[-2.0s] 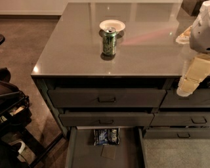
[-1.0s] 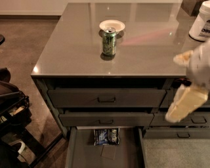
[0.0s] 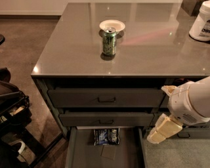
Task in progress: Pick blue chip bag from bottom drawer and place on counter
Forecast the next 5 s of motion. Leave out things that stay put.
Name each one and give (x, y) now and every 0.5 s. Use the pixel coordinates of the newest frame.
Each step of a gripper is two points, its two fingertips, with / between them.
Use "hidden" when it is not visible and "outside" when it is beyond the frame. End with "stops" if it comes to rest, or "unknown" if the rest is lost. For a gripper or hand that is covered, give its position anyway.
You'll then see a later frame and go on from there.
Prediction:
robot gripper: (150, 140)/(162, 88) (139, 153)/(158, 106) (128, 164)/(151, 127) (127, 158)/(151, 123) (125, 155)/(150, 123) (122, 150)/(144, 122) (119, 152)/(139, 126) (115, 151)/(135, 127) (110, 148)/(129, 129) (108, 149)/(127, 131) (105, 150)/(124, 132)

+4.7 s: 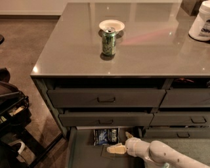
robot gripper: (108, 150)/(126, 132) (104, 150)/(122, 132) (102, 150)/(120, 133) (101, 150)/(118, 133) (100, 148)/(117, 132) (102, 147)/(118, 130) (102, 147)/(118, 130) (102, 147)/(118, 130) (102, 147)/(117, 131) (103, 146)/(117, 132) (104, 144)/(114, 133)

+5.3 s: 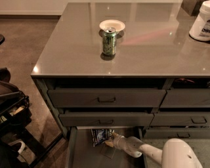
blue chip bag: (103, 137) (101, 138) (101, 138) (106, 142) (114, 145) (115, 145) (116, 146) (116, 147) (116, 147) (116, 145) (115, 135)
robot gripper: (105, 142)/(112, 133) (105, 142)/(110, 136) (105, 142)/(110, 137) (111, 146)/(116, 141) (118, 150)/(123, 145) (120, 149)/(126, 144) (122, 150)/(127, 144) (123, 150)/(129, 144) (124, 151)/(130, 144) (124, 147)/(129, 140) (124, 136)/(129, 127)

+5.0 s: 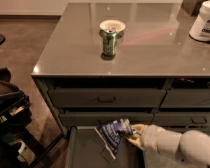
blue chip bag: (115, 135) (114, 127) (113, 119) (120, 105) (132, 83) (127, 57) (120, 35) (125, 36) (130, 47) (132, 56) (131, 56)
robot gripper: (124, 136)/(129, 127) (125, 128)/(129, 117) (125, 120)/(130, 107) (132, 105)/(135, 91) (143, 82)/(145, 68) (137, 55)/(139, 41) (130, 33)/(134, 20) (135, 34)/(138, 22) (140, 48)/(143, 36) (142, 59)/(146, 48) (141, 61)/(145, 50)

